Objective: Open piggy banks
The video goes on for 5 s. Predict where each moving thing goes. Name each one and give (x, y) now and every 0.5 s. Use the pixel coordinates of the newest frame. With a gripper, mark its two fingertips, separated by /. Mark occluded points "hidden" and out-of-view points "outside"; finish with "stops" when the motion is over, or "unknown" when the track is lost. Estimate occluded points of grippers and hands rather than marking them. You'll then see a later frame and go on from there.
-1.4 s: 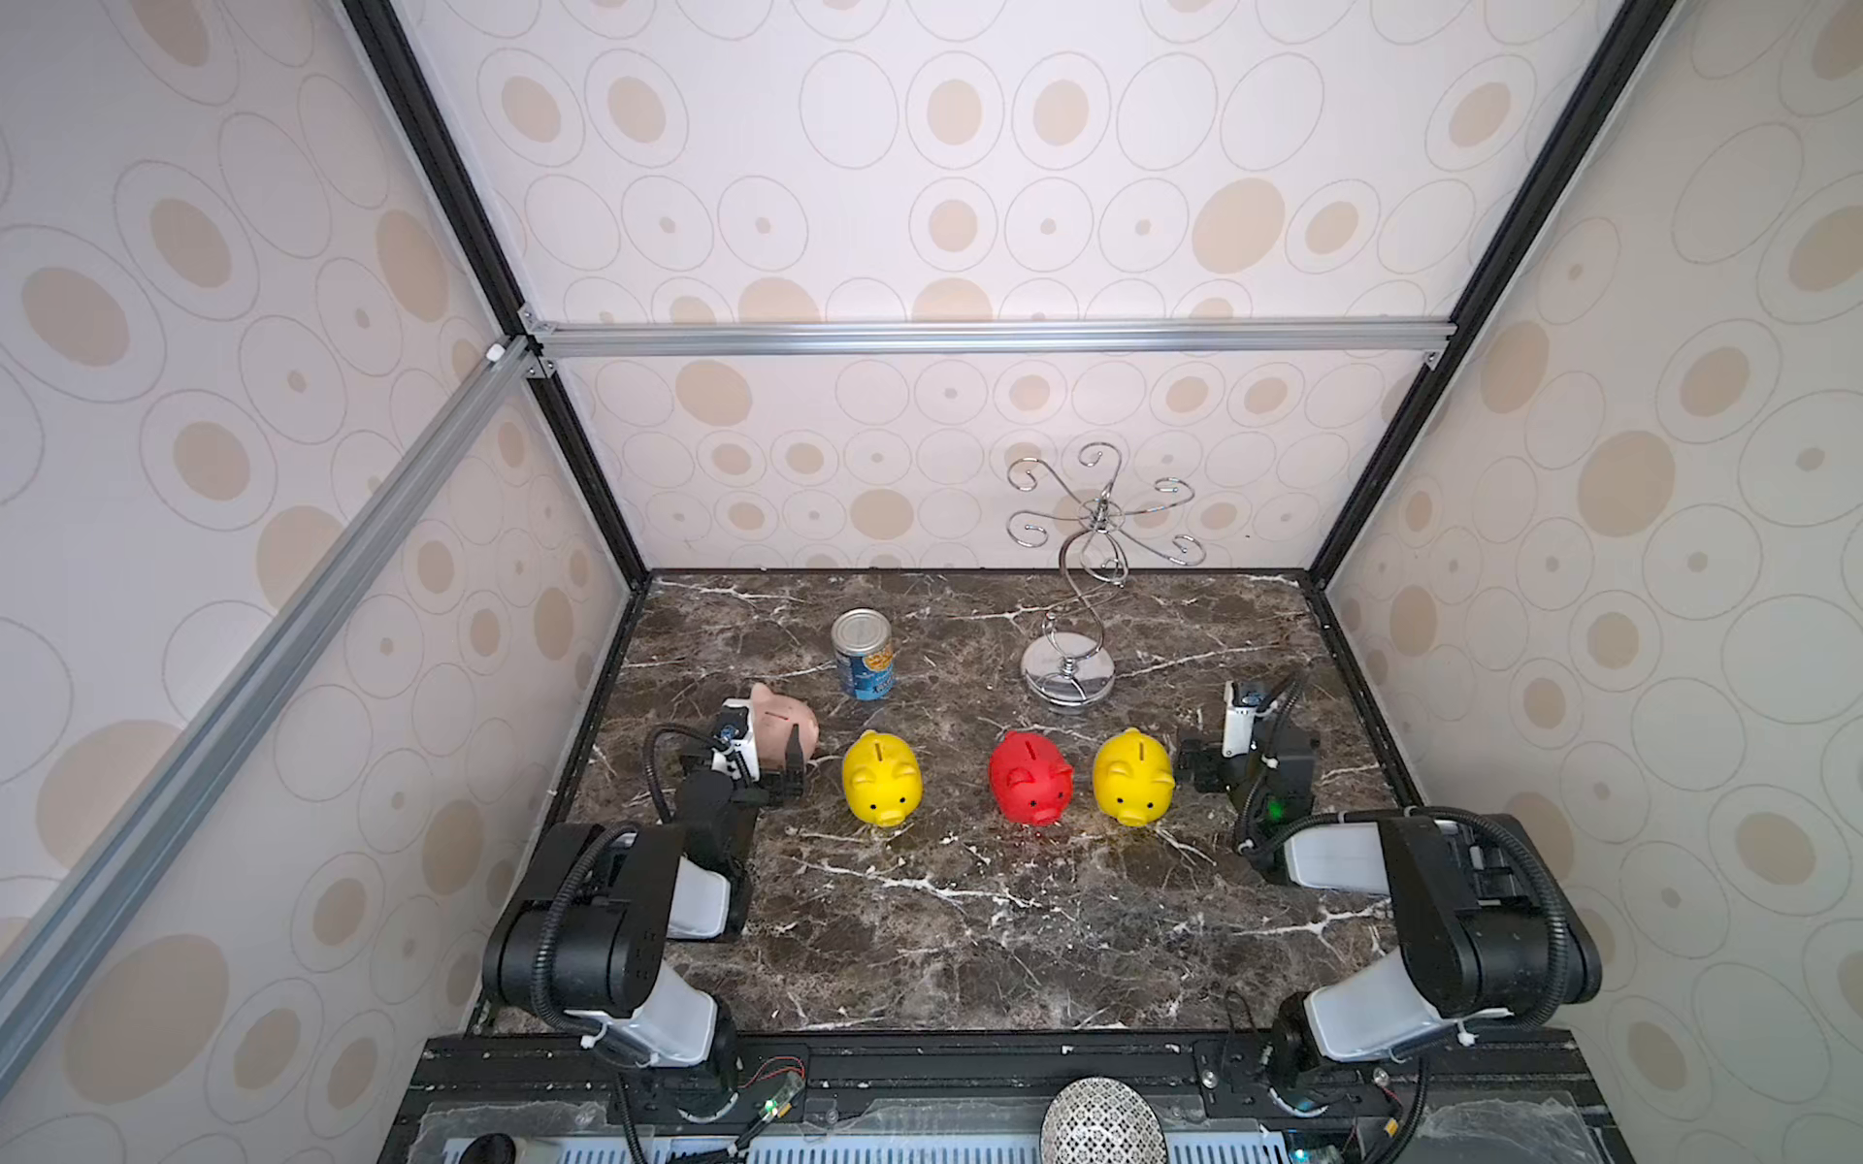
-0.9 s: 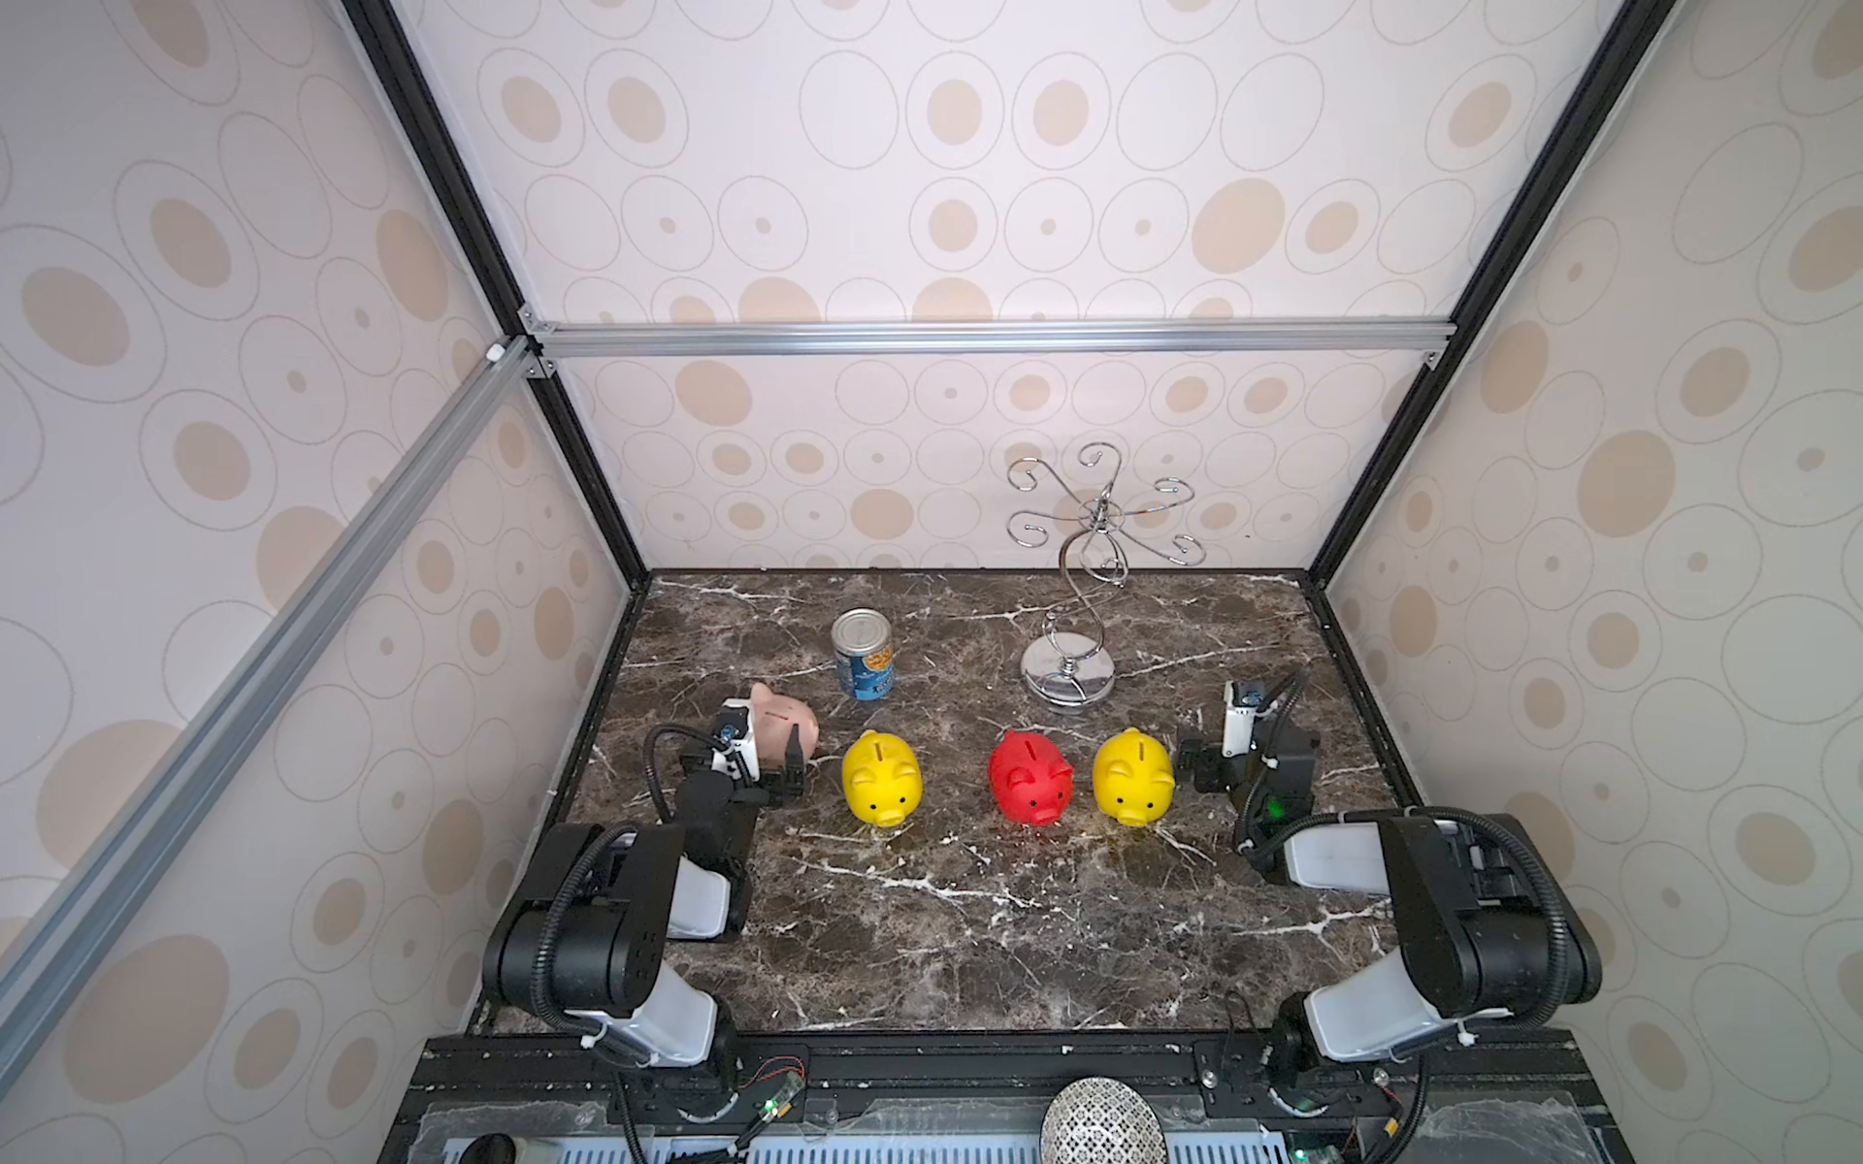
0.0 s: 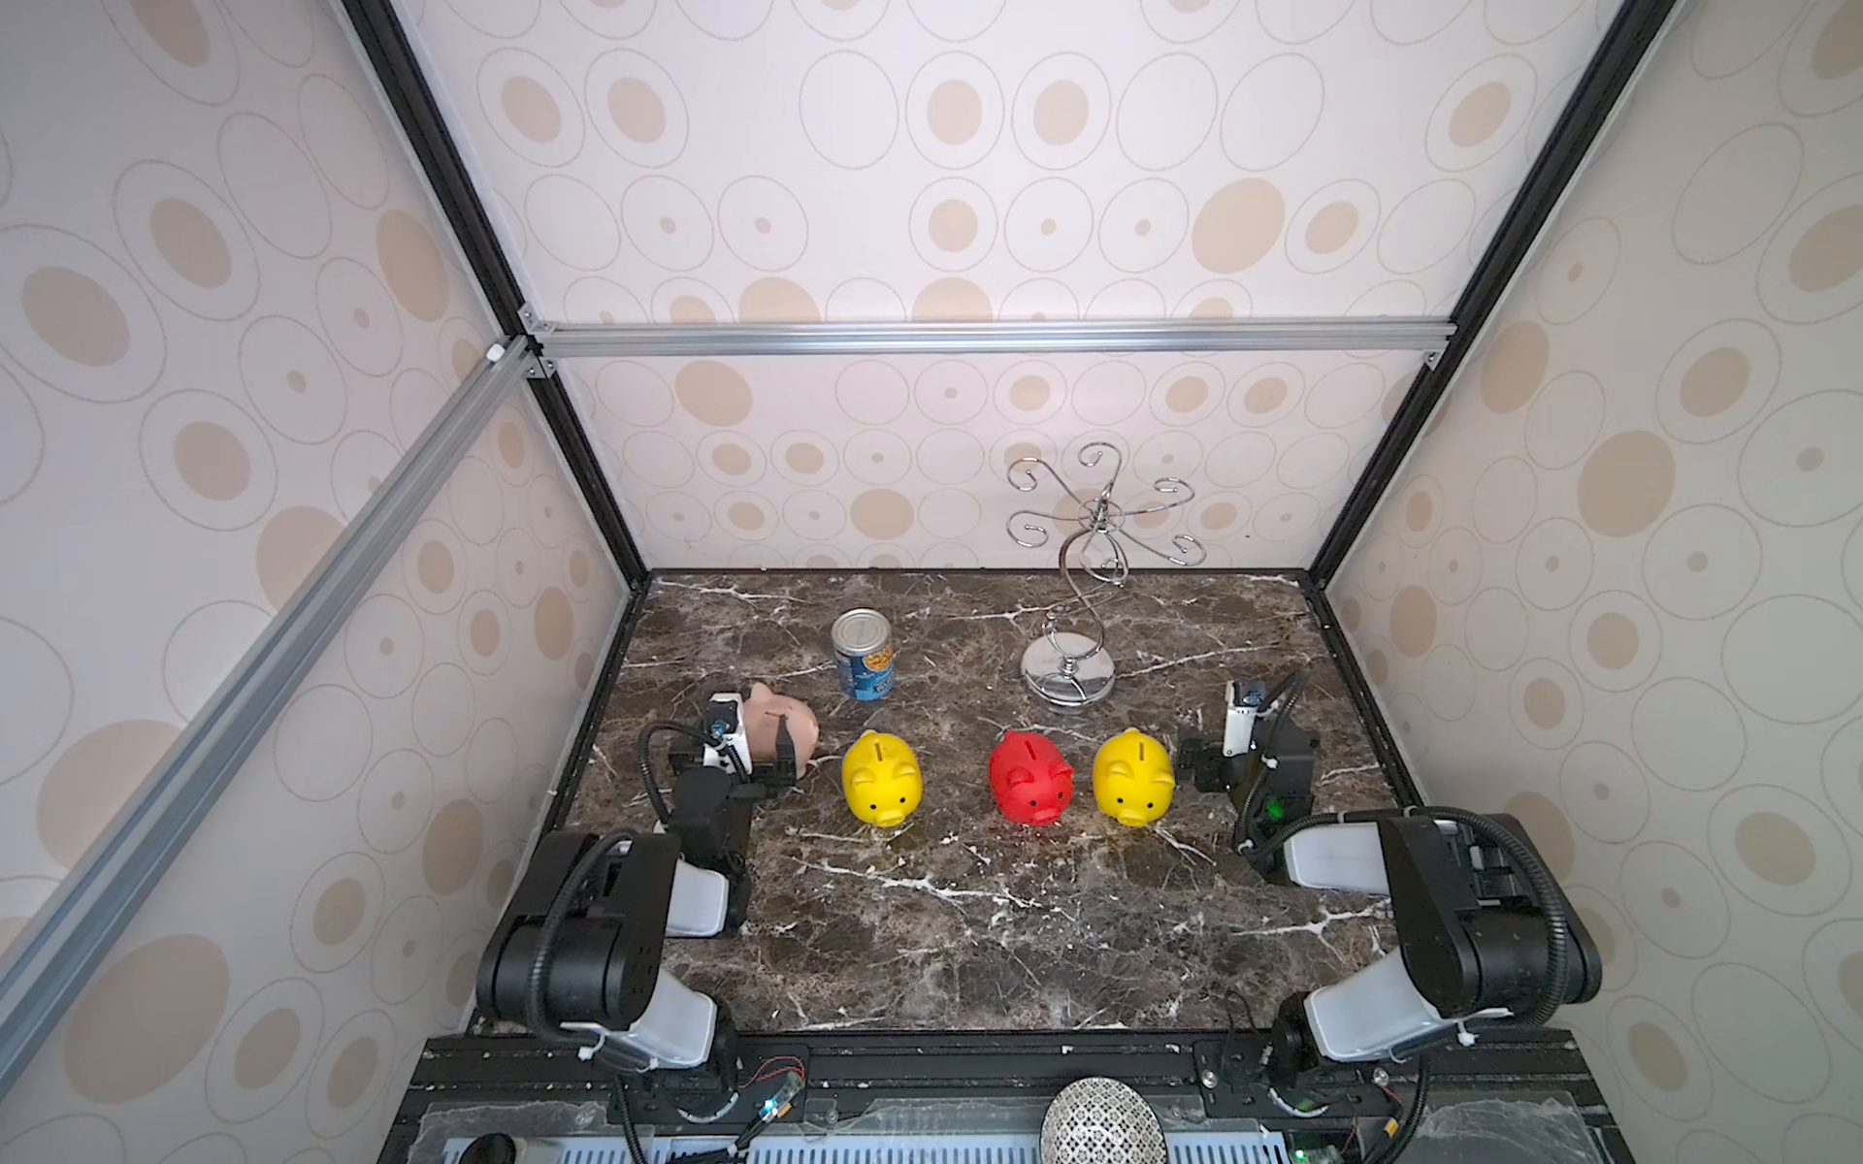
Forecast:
red piggy bank: (1030, 777) (1030, 777) (1030, 777) (1030, 777) (1030, 777) (1028, 777) (1014, 778) (988, 781) (976, 784) stops
yellow piggy bank: (882, 780) (882, 780) (882, 780) (882, 779) (881, 773) (873, 755) (859, 739) stops
robot's left gripper: (702, 719)/(778, 718) (643, 658)/(736, 647) (669, 657)/(747, 635) (804, 756)/(866, 742) (847, 817)/(909, 810) (831, 798)/(895, 789) (812, 763)/(878, 749) (806, 742)/(876, 727) (794, 757)/(863, 740) stops
robot's right gripper: (1191, 727)/(1262, 725) (1231, 663)/(1311, 676) (1157, 710)/(1216, 715) (1008, 814)/(1072, 778) (1022, 800)/(1089, 766) (1023, 801)/(1087, 773) (996, 801)/(1051, 783) (962, 813)/(1007, 796) (986, 792)/(1004, 773) stops

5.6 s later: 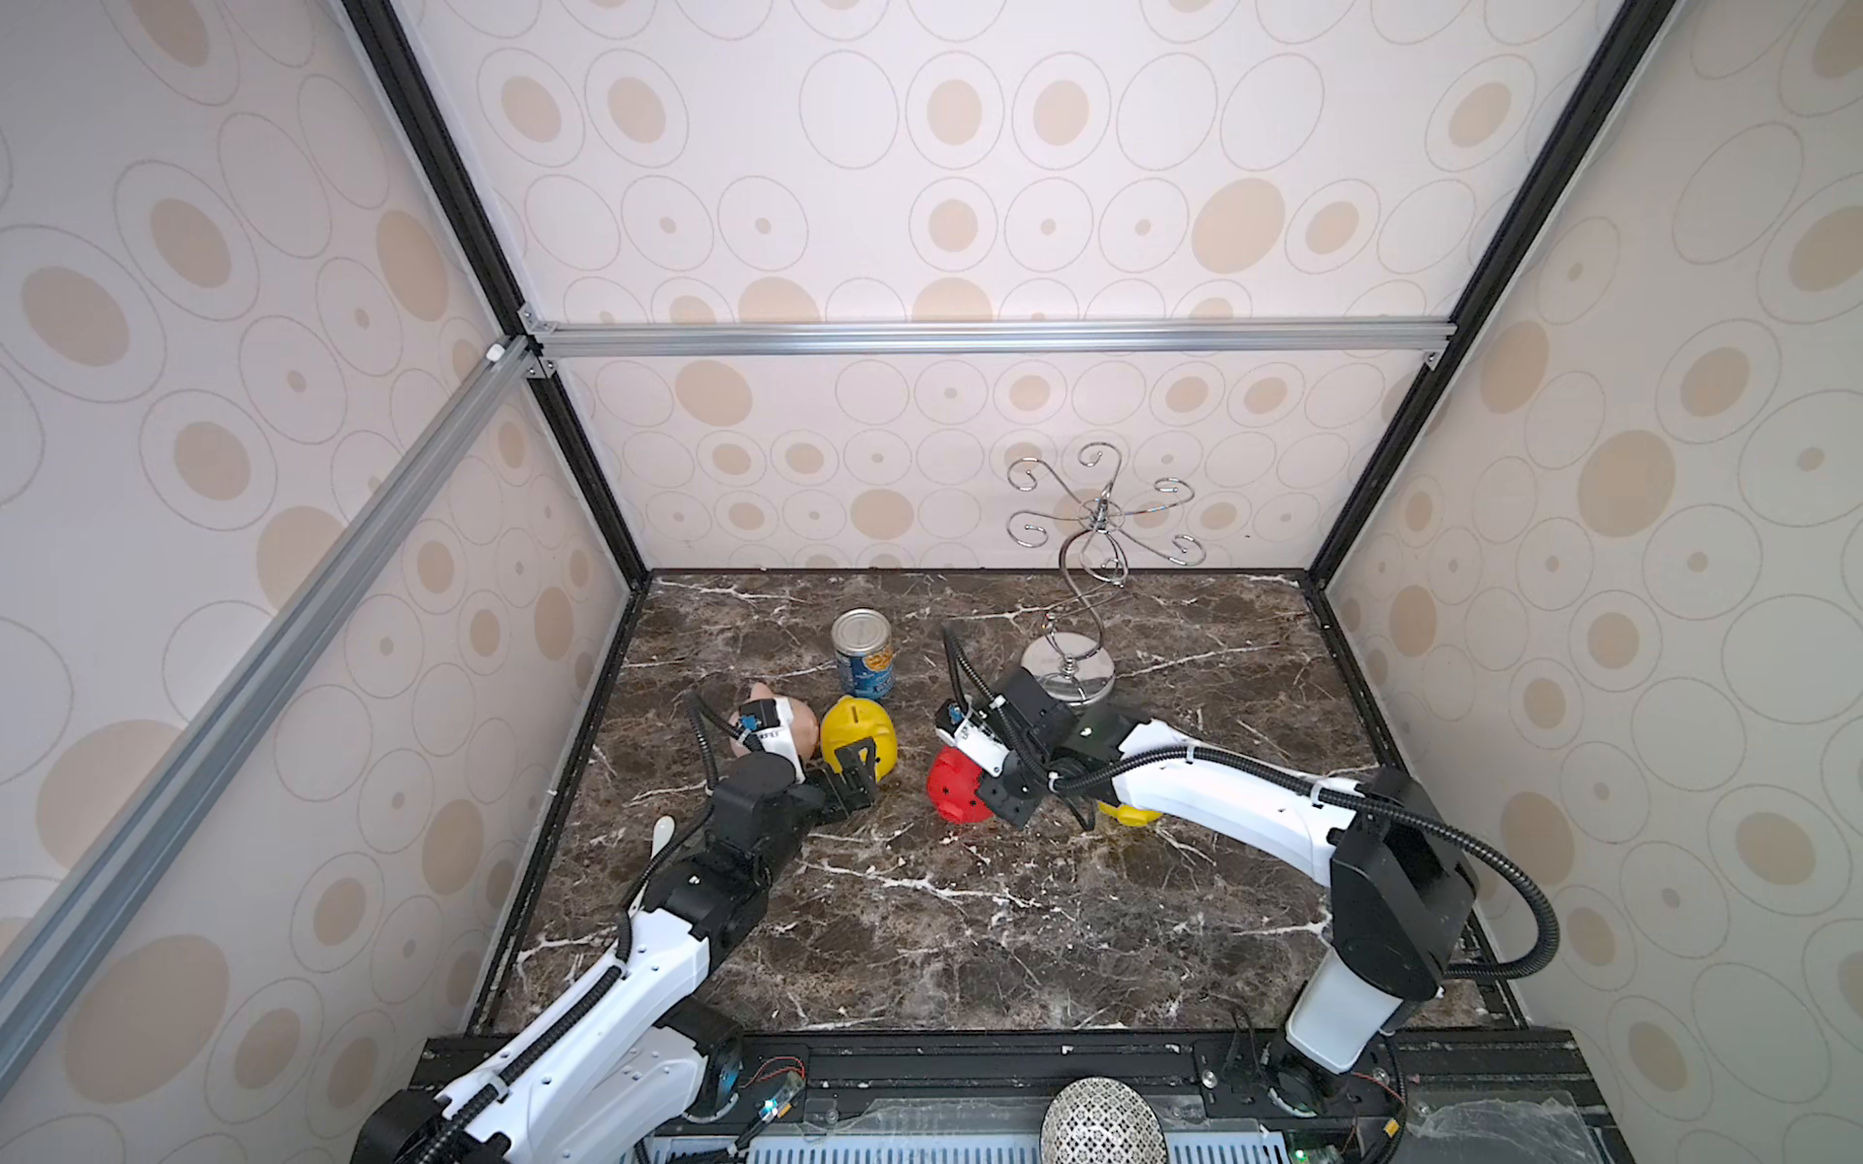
red piggy bank: (967, 783) (964, 803) (962, 822) (961, 838) (964, 838) (969, 830) (974, 822) (969, 812) (960, 800) stops
robot's left gripper: (802, 759)/(869, 742) (801, 757)/(867, 740) (820, 766)/(884, 752) (836, 772)/(899, 762) (874, 785)/(937, 784) (908, 803)/(966, 794) (923, 803)/(981, 792) (924, 750)/(989, 747) (903, 719)/(971, 717) (893, 783)/(958, 776) (868, 799)/(935, 789)
robot's right gripper: (983, 788)/(989, 778) (986, 843)/(991, 834) (1014, 834)/(1024, 822) (1003, 790)/(1023, 771) (1014, 804)/(1041, 783) (1003, 868)/(1027, 849) (987, 861)/(1011, 845) (974, 843)/(996, 830) (973, 845)/(996, 831) (998, 778)/(1028, 768) (1016, 779)/(1042, 773)

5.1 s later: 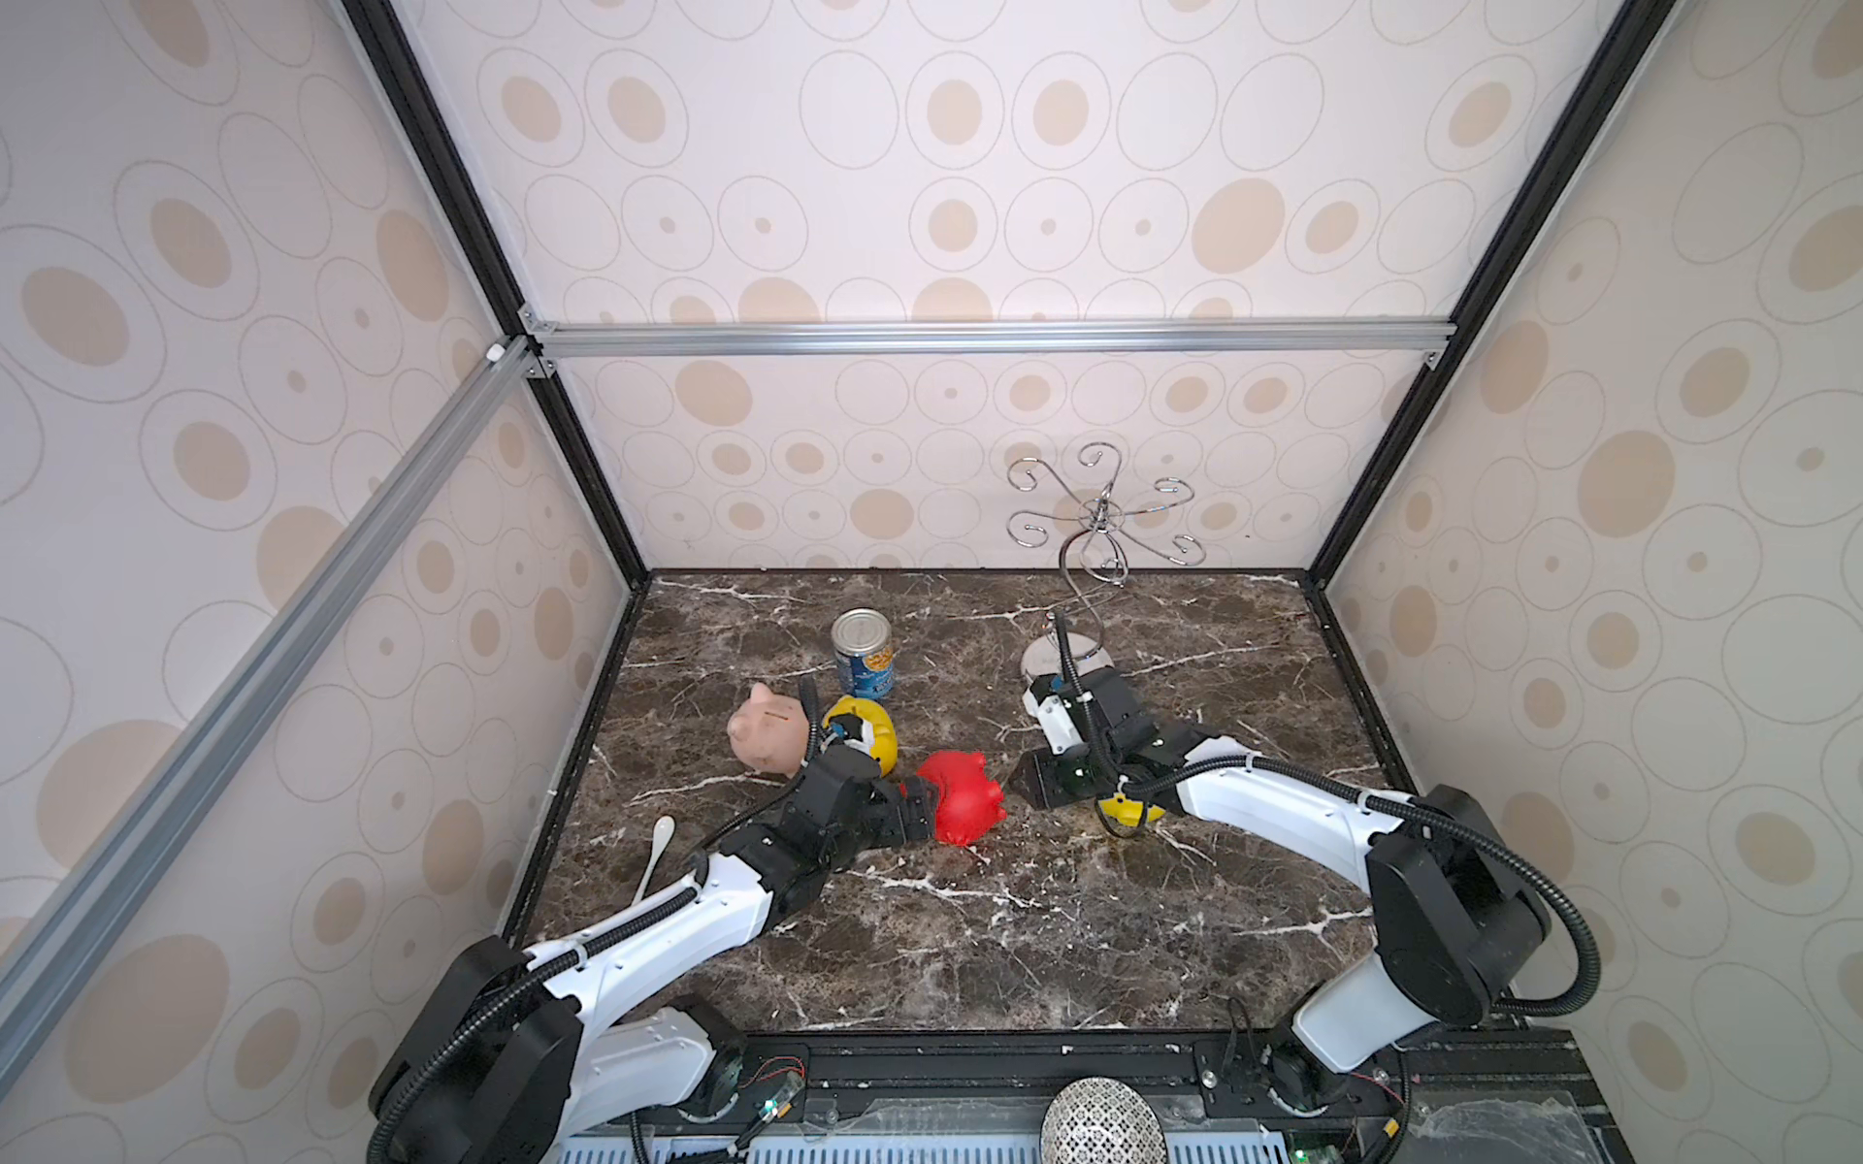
robot's left gripper: (868, 800)/(935, 791) (885, 776)/(954, 773) (907, 763)/(975, 770) stops
robot's right gripper: (1009, 782)/(1035, 775) (999, 814)/(1023, 806) (996, 811)/(1016, 805) (1004, 822)/(1017, 823) (988, 810)/(994, 811) (987, 807)/(993, 810) (1020, 791)/(1031, 795) (1015, 799)/(1020, 801) (995, 810)/(1000, 812) stops

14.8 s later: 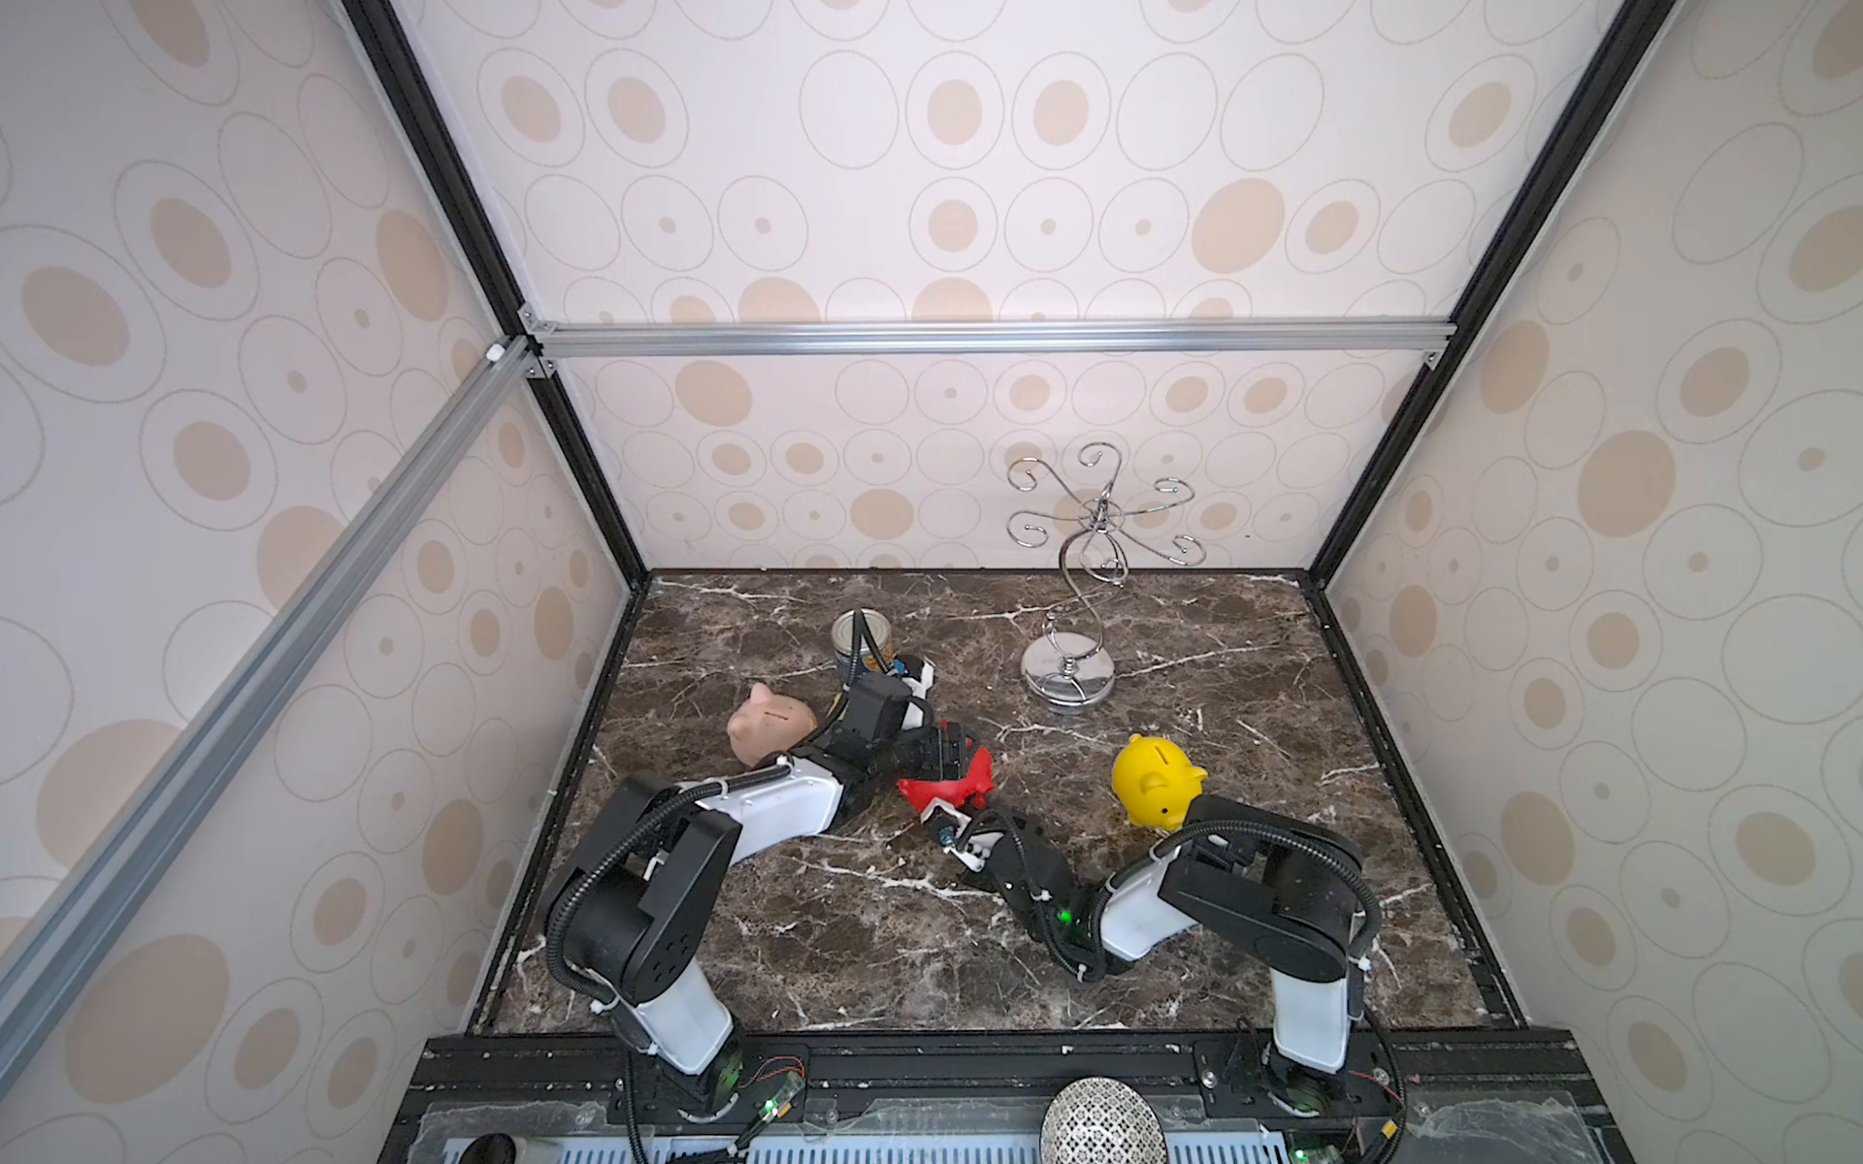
robot's left gripper: (927, 744)/(979, 747) (934, 738)/(986, 741) (935, 736)/(988, 739) (921, 744)/(982, 746) (847, 730)/(913, 722) (822, 754)/(885, 736) (839, 755)/(899, 740) (893, 736)/(953, 732) (923, 747)/(974, 747) stops
robot's right gripper: (959, 805)/(959, 805) (973, 817)/(973, 817) (1006, 827)/(1007, 826) (985, 818)/(1020, 792) (931, 832)/(980, 791) (925, 801)/(983, 762) (994, 765)/(1053, 738) (1008, 747)/(1065, 726) (993, 760)/(1039, 744) (1010, 780)/(1038, 767) (997, 813)/(1014, 801)

